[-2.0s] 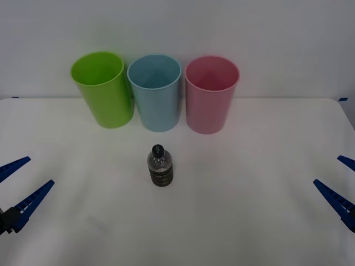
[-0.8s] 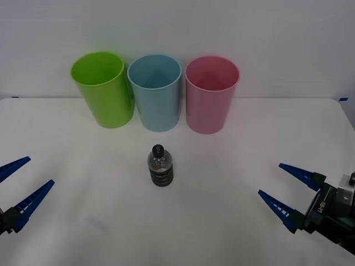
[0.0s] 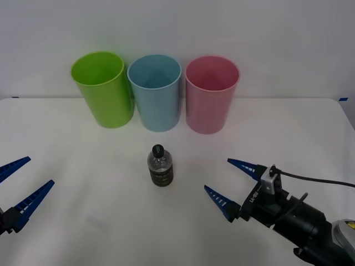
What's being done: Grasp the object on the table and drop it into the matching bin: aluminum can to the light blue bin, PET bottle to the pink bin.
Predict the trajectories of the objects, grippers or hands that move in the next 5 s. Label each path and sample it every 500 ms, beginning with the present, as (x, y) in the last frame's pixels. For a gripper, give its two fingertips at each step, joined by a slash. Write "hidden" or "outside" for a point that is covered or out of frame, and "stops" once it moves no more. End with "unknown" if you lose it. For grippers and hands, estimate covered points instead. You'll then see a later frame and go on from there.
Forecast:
PET bottle with black cap: (160, 166) (160, 166) (160, 166) (160, 166) (160, 166) (160, 165) (160, 165) (183, 148) (206, 132) (223, 107) (236, 77)
robot's right gripper: (209, 185)/(230, 161) (178, 183)/(202, 159) (158, 178)/(182, 155) (144, 175)/(168, 153) (140, 172)/(164, 151) (144, 168)/(160, 155) (150, 163)/(157, 158) (167, 153)/(175, 147) (189, 131)/(197, 125) (214, 105)/(223, 99) (236, 73)/(244, 69)

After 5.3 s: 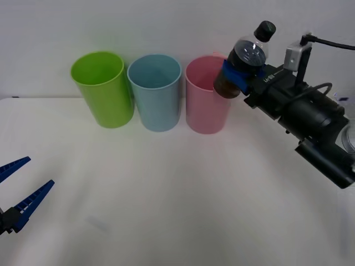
PET bottle with black cap: (243, 61) (222, 43) (216, 36) (213, 56) (205, 94) (206, 98) stops
robot's right gripper: (226, 58)/(234, 55) (205, 39)/(213, 37) (202, 34)/(210, 32) (200, 35)/(216, 30) (200, 43)/(228, 33) (219, 64)/(247, 52) (246, 101)/(272, 85) (261, 143)/(289, 119) (268, 184)/(294, 156) (271, 213)/(293, 181) (287, 234)/(306, 200)

